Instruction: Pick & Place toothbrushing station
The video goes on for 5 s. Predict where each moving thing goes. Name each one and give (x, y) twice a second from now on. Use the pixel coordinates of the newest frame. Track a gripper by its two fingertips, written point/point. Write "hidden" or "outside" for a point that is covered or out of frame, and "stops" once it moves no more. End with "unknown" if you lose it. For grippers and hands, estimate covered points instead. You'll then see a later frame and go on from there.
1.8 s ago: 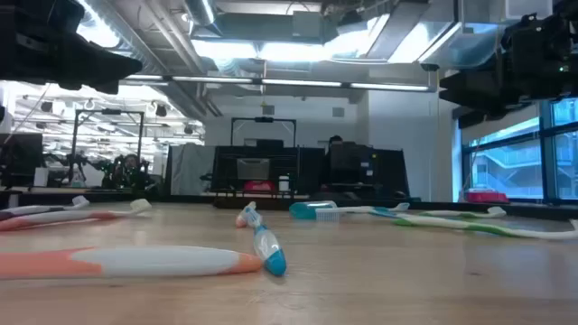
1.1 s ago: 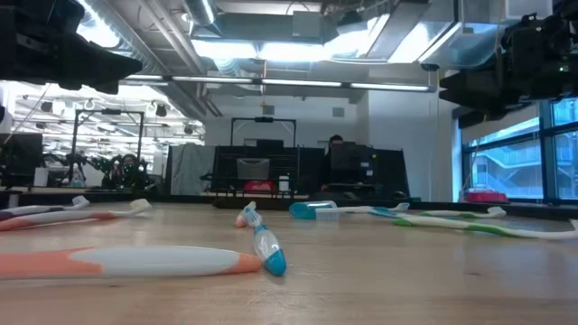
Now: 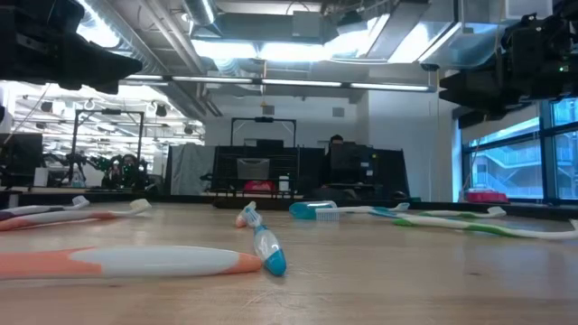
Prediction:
robot's left gripper: (141, 66)/(140, 66) (141, 66)/(140, 66) (141, 66)/(140, 66) (142, 67)/(141, 67) (141, 65)/(141, 65) (141, 64)/(140, 64) (143, 51)/(143, 50) (144, 46)/(144, 46) stops
robot's right gripper: (441, 84)/(440, 95) (441, 84)/(440, 95) (441, 84)/(440, 95) (441, 79)/(440, 91) (441, 70)/(440, 87) (442, 64)/(440, 83) (443, 52)/(442, 70) (434, 19)/(433, 37) (406, 33)/(408, 49) (386, 58)/(388, 71) (381, 118)/(377, 126)

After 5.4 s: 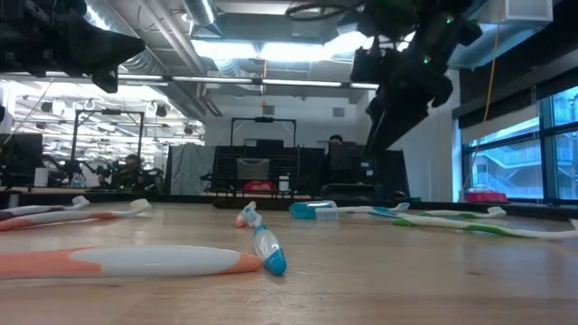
blue and white toothbrush: (385, 214) (385, 214) (385, 214) (385, 214) (385, 214) (381, 201) (370, 172) (358, 138) (346, 105) (334, 72) (313, 72)
robot's right gripper: (371, 157)/(365, 159) (358, 195)/(353, 194) (350, 215)/(348, 213) (349, 215)/(349, 214) (350, 215)/(350, 214) (346, 202)/(346, 202) (344, 145)/(344, 145) (342, 99)/(342, 100) (322, 75)/(323, 76) (329, 36)/(329, 37) (317, 48)/(317, 49)

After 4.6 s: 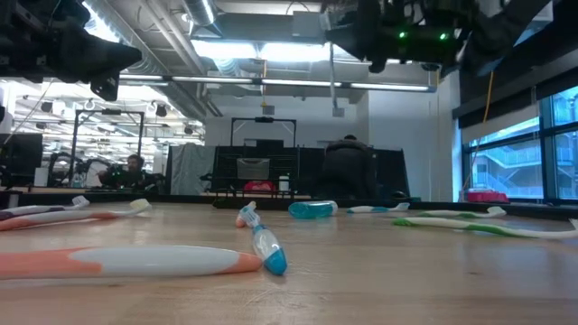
blue and white toothbrush: (331, 63) (306, 75) (289, 105) (288, 114) (279, 115) (277, 129) (277, 141) (278, 149) (278, 156) stops
robot's right gripper: (324, 37)/(325, 38) (308, 54)/(308, 55) (288, 79)/(288, 80) (286, 93)/(286, 94) (275, 91)/(275, 91) (275, 104)/(276, 104) (272, 118)/(273, 119) (271, 125)/(272, 126) (270, 136)/(271, 136) stops

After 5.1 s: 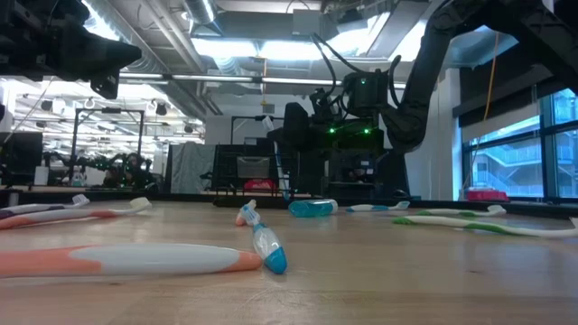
robot's left gripper: (140, 55)/(140, 55) (140, 55)/(140, 55) (140, 56)/(140, 55) (140, 56)/(140, 55) (140, 56)/(140, 55) (140, 56)/(140, 56) (139, 66)/(139, 66) (149, 70)/(146, 65) (148, 91)/(154, 77) (153, 61)/(159, 49) (156, 83)/(165, 69)
robot's right gripper: (267, 137)/(271, 139) (265, 136)/(270, 140) (264, 136)/(270, 140) (261, 136)/(270, 142) (267, 130)/(277, 137) (288, 120)/(297, 126) (332, 145)/(336, 148) (363, 136)/(367, 139) (353, 67)/(359, 72) (355, 67)/(362, 71) (359, 71)/(367, 74)

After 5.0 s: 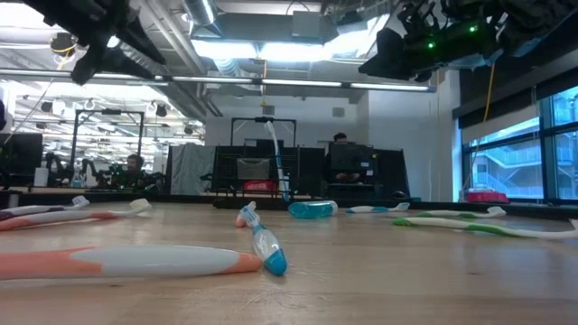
purple and white toothbrush: (36, 210) (36, 210) (36, 210) (36, 210) (36, 210) (36, 210) (35, 206) (33, 200) (47, 197) (125, 173) (183, 146)
robot's left gripper: (156, 83)/(165, 69) (124, 137)/(140, 128) (69, 171)/(93, 170) (62, 186)/(87, 189) (62, 200)/(87, 204) (63, 207)/(87, 211) (73, 209)/(85, 212) (79, 210)/(83, 211) (110, 197)/(114, 198) (188, 161)/(191, 160) (234, 108)/(236, 106)

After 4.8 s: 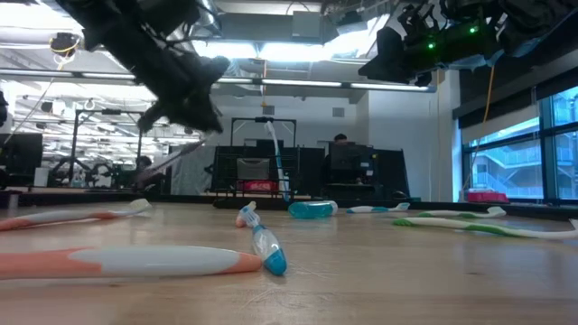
purple and white toothbrush: (172, 159) (199, 126) (227, 93) (234, 110) (238, 126) (238, 145) (240, 154) (239, 160) (237, 164) stops
robot's left gripper: (221, 130)/(224, 128) (241, 83)/(243, 81) (234, 61)/(235, 60) (241, 85)/(243, 84) (246, 97)/(247, 96) (250, 117)/(251, 116) (255, 126)/(257, 125) (254, 136)/(256, 135) (251, 137)/(258, 134) (251, 118)/(263, 111) (255, 83)/(263, 73)

